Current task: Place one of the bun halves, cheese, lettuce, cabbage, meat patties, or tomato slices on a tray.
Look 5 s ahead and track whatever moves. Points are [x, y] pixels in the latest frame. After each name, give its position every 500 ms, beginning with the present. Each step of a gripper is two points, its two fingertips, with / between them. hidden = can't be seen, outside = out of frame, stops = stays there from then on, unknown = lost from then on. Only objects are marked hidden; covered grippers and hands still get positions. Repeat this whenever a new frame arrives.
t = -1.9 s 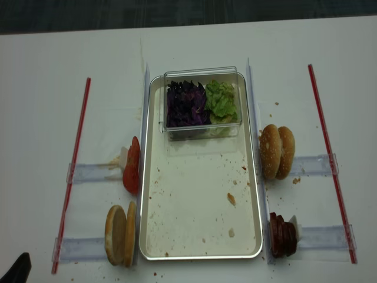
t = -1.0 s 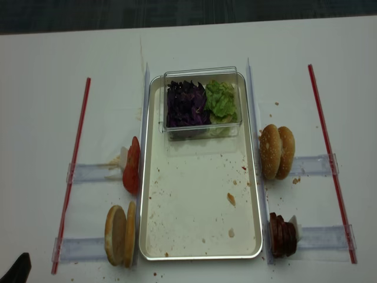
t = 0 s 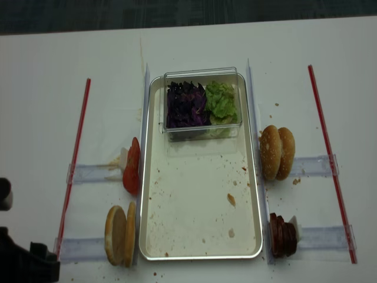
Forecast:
black robot gripper: [41, 265]/[6, 264] [49, 270]/[15, 271] [55, 262]/[22, 264] [56, 233]/[23, 237] [76, 230]/[41, 236] [118, 229]/[86, 231] [134, 234]/[103, 233] [148, 238]/[118, 236] [151, 244]/[121, 240] [139, 241]/[125, 239] [135, 240]/[126, 238]

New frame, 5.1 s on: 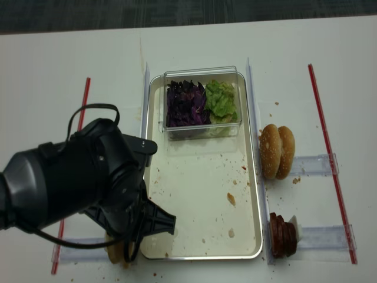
plain bottom bun half: [130, 236] [130, 233] [130, 221] [128, 199] [126, 176] [163, 159] [193, 154] [199, 163] [200, 177] [203, 190] [211, 195]
black robot gripper: [134, 239]/[126, 238] [132, 233]/[123, 232] [130, 220]/[120, 219] [128, 196]/[118, 196] [126, 173]/[115, 174] [162, 157]/[149, 160] [192, 152]/[180, 155] [197, 159]/[186, 163] [199, 171]/[188, 175] [201, 180]/[187, 184] [206, 172]/[183, 179]

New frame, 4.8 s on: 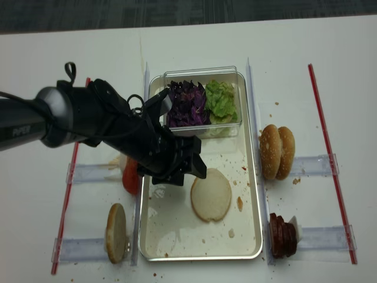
black robot gripper: [205, 176]/[182, 184] [208, 164]/[184, 172] [189, 168]/[167, 171] [157, 176]/[133, 176] [116, 183]/[87, 183] [89, 184]/[57, 185] [64, 192]/[30, 195] [47, 247]/[13, 251] [41, 259]/[6, 259] [38, 249]/[2, 245] [31, 252]/[0, 249]

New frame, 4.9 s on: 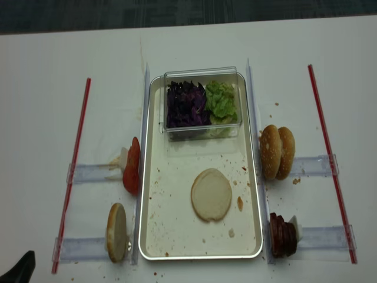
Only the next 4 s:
black robot gripper: [32, 252]/[0, 248] [28, 255]/[0, 251] [28, 256]/[0, 252] [28, 256]/[0, 252] [27, 255]/[0, 252] [22, 253]/[0, 250] stops

